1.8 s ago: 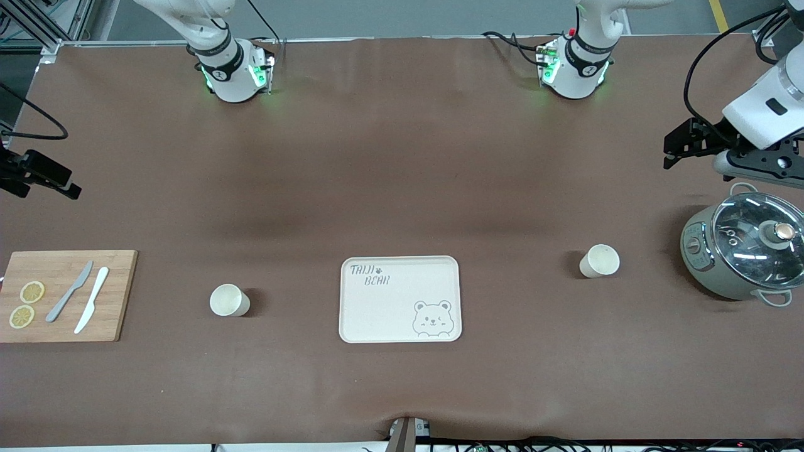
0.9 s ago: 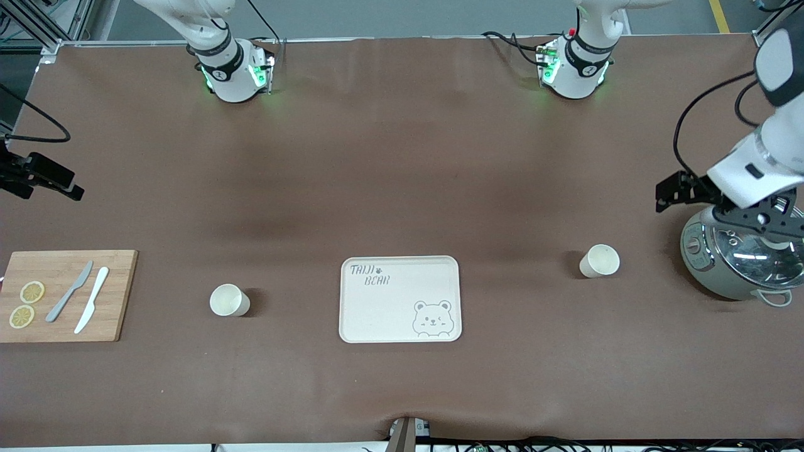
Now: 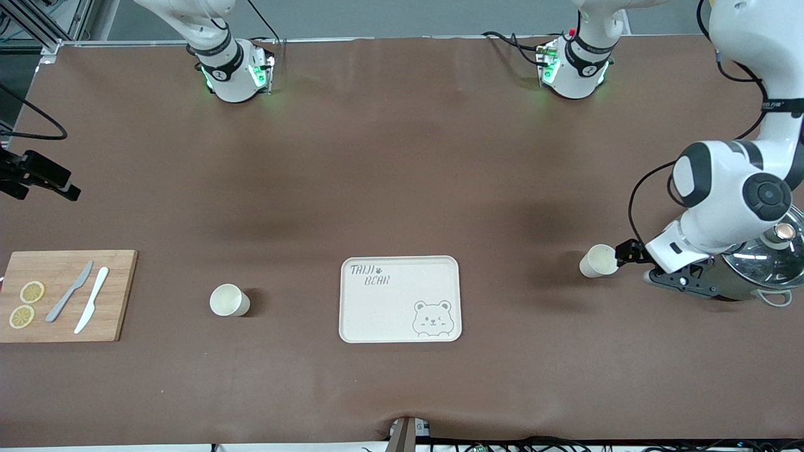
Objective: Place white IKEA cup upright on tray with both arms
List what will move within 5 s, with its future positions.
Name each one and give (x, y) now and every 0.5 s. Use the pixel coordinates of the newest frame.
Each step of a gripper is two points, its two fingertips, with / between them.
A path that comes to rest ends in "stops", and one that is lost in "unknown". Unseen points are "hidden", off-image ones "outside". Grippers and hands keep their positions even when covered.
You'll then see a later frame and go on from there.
white cup: (599, 261) (599, 261) (599, 261) (599, 261) (600, 263) (578, 276) (536, 287) (490, 290) (454, 286) (443, 274) (442, 271)
robot's left gripper: (619, 264)/(658, 274) (607, 272)/(644, 282) (599, 265)/(634, 274) (599, 263)/(628, 271) (614, 268)/(618, 269) (607, 279)/(608, 279) (536, 293)/(537, 293) (489, 299)/(490, 299) (463, 287)/(464, 286) (450, 269)/(451, 269) (452, 270)/(453, 270)
robot's right gripper: (30, 196)/(77, 197) (71, 252)/(114, 252) (118, 275)/(158, 275) (146, 287)/(183, 289) (156, 294)/(192, 296) (163, 299)/(198, 301) (171, 303)/(206, 305) (178, 303)/(212, 305) (183, 304)/(216, 305) (190, 301)/(223, 302) (195, 297)/(227, 298)

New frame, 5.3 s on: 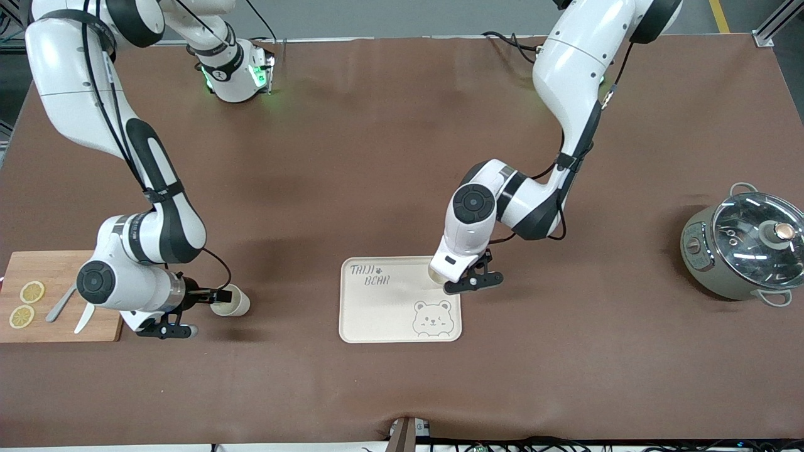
white cup: (230, 300) (230, 300) (230, 300) (243, 300) (274, 299) (305, 299) (339, 294) (359, 291) stops
robot's left gripper: (451, 274)/(464, 272) (448, 282)/(483, 273) (494, 295)/(532, 288) (576, 307)/(617, 307) (618, 277)/(664, 282) (659, 228)/(709, 236) (676, 203)/(731, 210) (680, 188)/(735, 195) (678, 182)/(733, 189) (679, 182)/(734, 189) (676, 174)/(730, 181)
robot's right gripper: (196, 298)/(228, 298) (197, 299)/(229, 299) (212, 300)/(222, 300) (218, 301)/(219, 301) (246, 303)/(247, 303) (296, 296)/(297, 296) (335, 292)/(336, 293) (349, 287)/(350, 287) (348, 286)/(355, 288) (314, 270)/(346, 283) (174, 185)/(221, 194)

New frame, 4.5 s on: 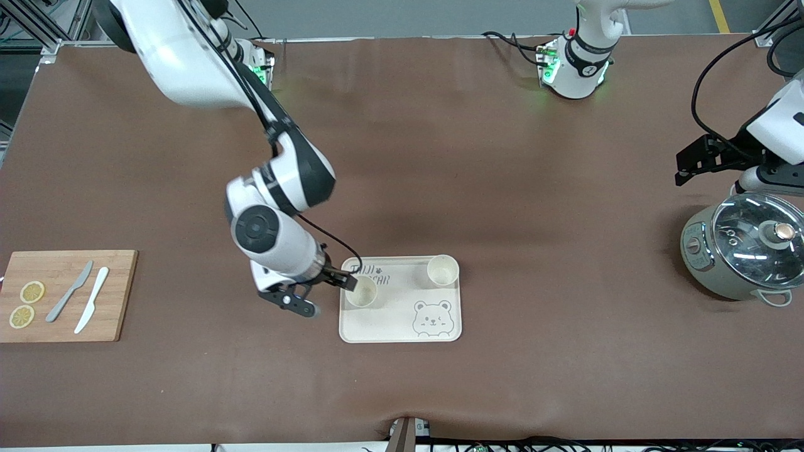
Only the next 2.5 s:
robot's right gripper: (317, 273)/(348, 285) (184, 190)/(231, 199) (51, 173)/(98, 178) (53, 181)/(99, 184) (34, 181)/(81, 186) (19, 180)/(66, 186)

